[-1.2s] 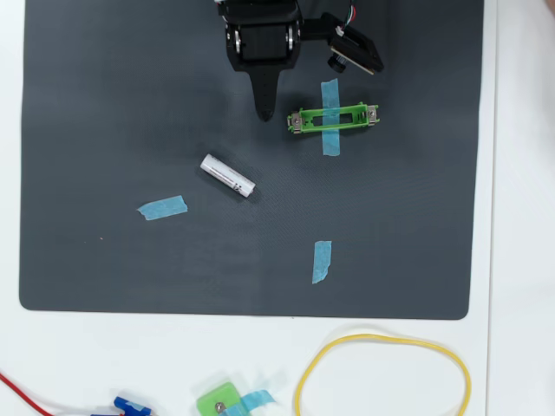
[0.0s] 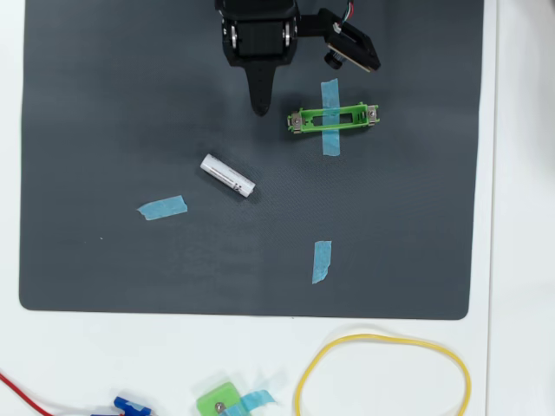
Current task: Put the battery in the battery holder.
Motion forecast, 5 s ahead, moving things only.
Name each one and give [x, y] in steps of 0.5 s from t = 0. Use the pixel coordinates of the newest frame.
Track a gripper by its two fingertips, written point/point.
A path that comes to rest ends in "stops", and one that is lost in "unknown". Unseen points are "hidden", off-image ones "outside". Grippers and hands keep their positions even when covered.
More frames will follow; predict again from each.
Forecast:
white cylindrical battery: [228, 176] [228, 176] [228, 176] hidden hidden hidden hidden [347, 148] [331, 133] [334, 104] [348, 109]
gripper: [265, 119]/[265, 119] [236, 96]/[236, 96] [256, 138]/[256, 138] [262, 155]/[253, 171] [255, 151]/[245, 167] [252, 141]/[242, 157] [257, 140]/[254, 145] [336, 134]/[338, 140] [323, 120]/[325, 126] [326, 80]/[329, 87] [340, 88]/[342, 95]

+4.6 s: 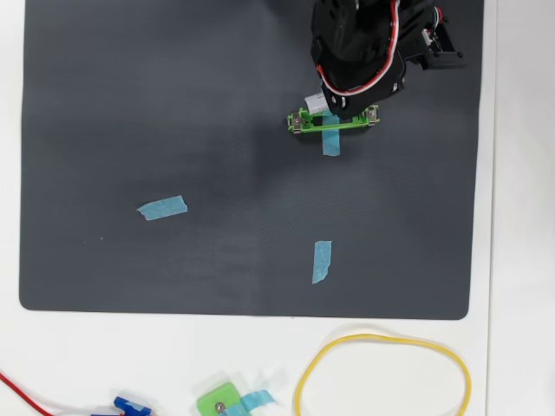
white cylindrical battery: [336, 98] [351, 112] [345, 113] [344, 113] [340, 116] [337, 119] hidden hidden hidden [334, 118] [334, 118]
gripper: [329, 79]/[331, 86] [342, 94]/[344, 101] [335, 90]/[337, 97] [335, 90]/[336, 97] [330, 98]/[331, 105] [329, 97]/[331, 115] [321, 111]/[322, 142] [314, 103]/[314, 103] [311, 100]/[311, 100] [284, 132]/[284, 132] [273, 121]/[273, 121]

